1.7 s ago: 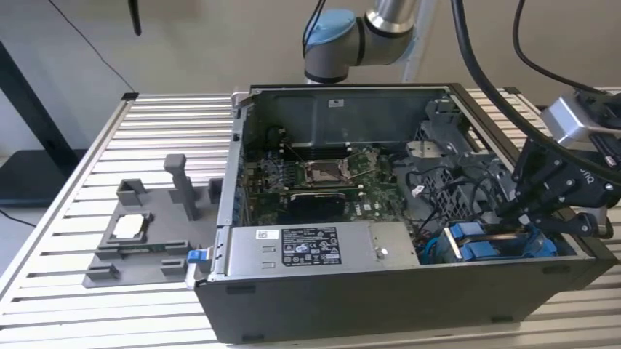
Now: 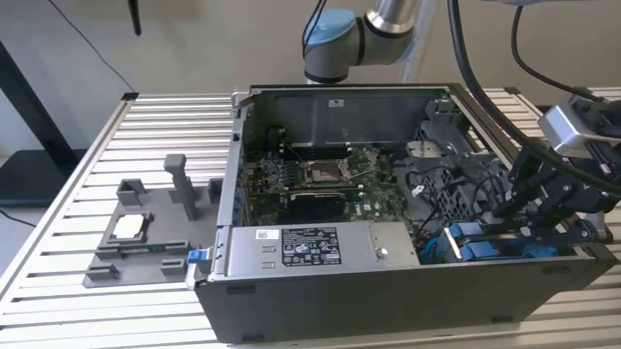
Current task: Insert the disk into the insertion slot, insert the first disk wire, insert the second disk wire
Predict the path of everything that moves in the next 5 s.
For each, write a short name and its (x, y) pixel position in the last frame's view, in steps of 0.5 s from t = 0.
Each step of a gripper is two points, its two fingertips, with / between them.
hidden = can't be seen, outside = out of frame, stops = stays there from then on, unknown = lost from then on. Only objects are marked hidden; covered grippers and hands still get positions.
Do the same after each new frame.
gripper: (498, 218)/(503, 229) (500, 212)/(508, 228) (509, 200)/(517, 217) (513, 194)/(521, 211) (516, 189)/(525, 206) (521, 183)/(529, 199) (522, 182)/(531, 199) (517, 181)/(526, 197) (508, 177)/(517, 193) (499, 173)/(506, 189) (491, 170)/(498, 185)

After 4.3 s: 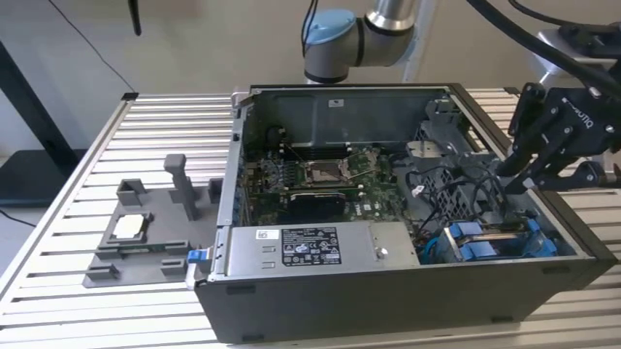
gripper: (502, 175)/(510, 190) (494, 171)/(501, 187) (486, 168)/(494, 183) (479, 163)/(486, 178) (473, 157)/(479, 172) (464, 155)/(470, 169) (459, 159)/(465, 173) (456, 161)/(464, 174) (452, 159)/(459, 172) (449, 162)/(456, 174) (447, 162)/(454, 175)

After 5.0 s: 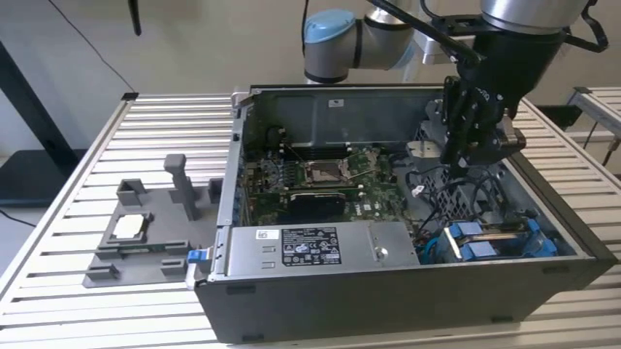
gripper: (447, 162)/(454, 175) (447, 163)/(454, 175) (446, 164)/(453, 176) (447, 167)/(452, 174) (449, 169)/(450, 172) (449, 169)/(450, 172) (449, 170)/(450, 174) (448, 177)/(450, 180) (451, 181)/(453, 184) (457, 185)/(459, 188) (463, 188)/(465, 191)

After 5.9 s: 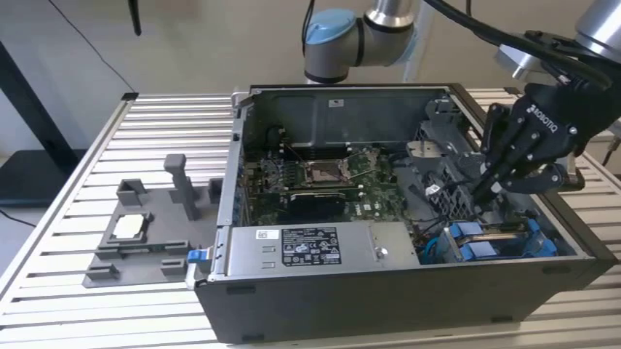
gripper: (476, 194)/(478, 198) (483, 197)/(485, 201) (486, 198)/(489, 202) (488, 200)/(490, 204) (490, 203)/(492, 207) (493, 206)/(495, 210) (495, 207)/(497, 211) (495, 207)/(497, 211) (494, 209)/(496, 213) stops

